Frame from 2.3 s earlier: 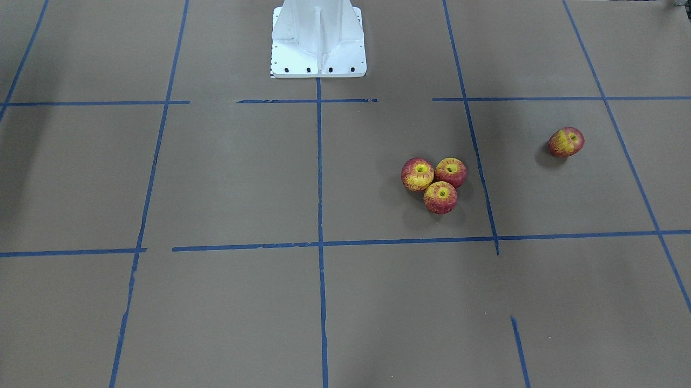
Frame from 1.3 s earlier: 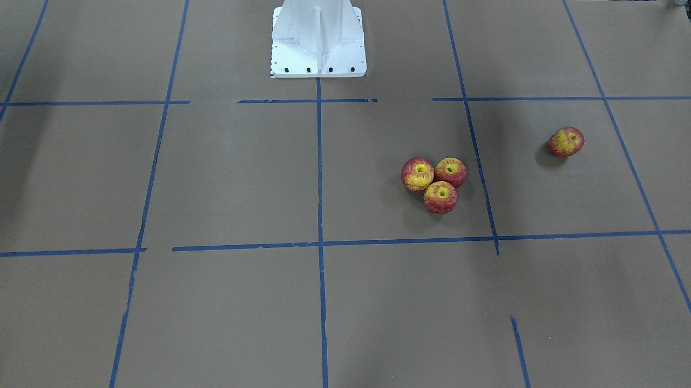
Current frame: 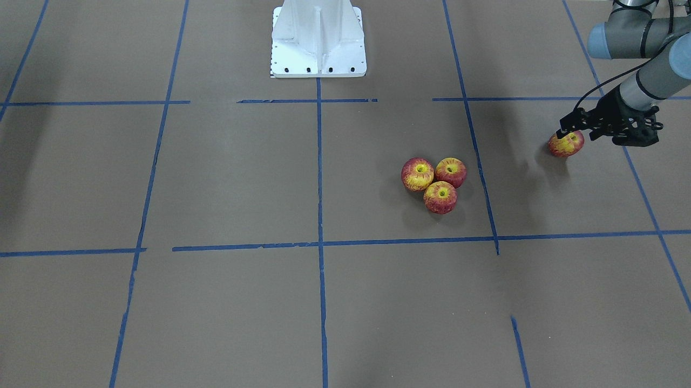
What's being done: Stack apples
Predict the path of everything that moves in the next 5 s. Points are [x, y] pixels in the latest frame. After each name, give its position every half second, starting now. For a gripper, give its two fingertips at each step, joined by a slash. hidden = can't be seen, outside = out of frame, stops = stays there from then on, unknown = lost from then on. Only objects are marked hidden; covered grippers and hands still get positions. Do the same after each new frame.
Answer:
red-yellow apple: [566, 142] [564, 142] [555, 144] [526, 149] [495, 155] [465, 161] [443, 166] stops
robot's left gripper: [587, 139]/[556, 137] [579, 140]/[549, 138] [569, 142]/[546, 140] [544, 139]/[520, 136] [480, 161]/[452, 161] [455, 165]/[427, 166] [451, 164]/[423, 166] [451, 164]/[424, 166] [452, 164]/[424, 166] [458, 159]/[422, 161] [490, 150]/[451, 153]

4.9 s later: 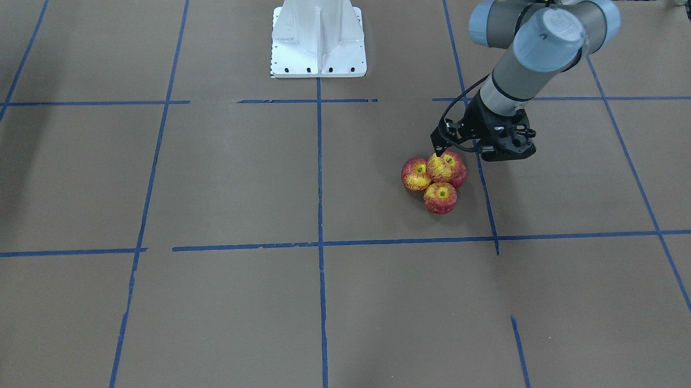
robot's left gripper: [477, 152]/[439, 155] [543, 151]/[503, 150] [646, 145]/[604, 139] outside/[689, 128] outside outside outside stops

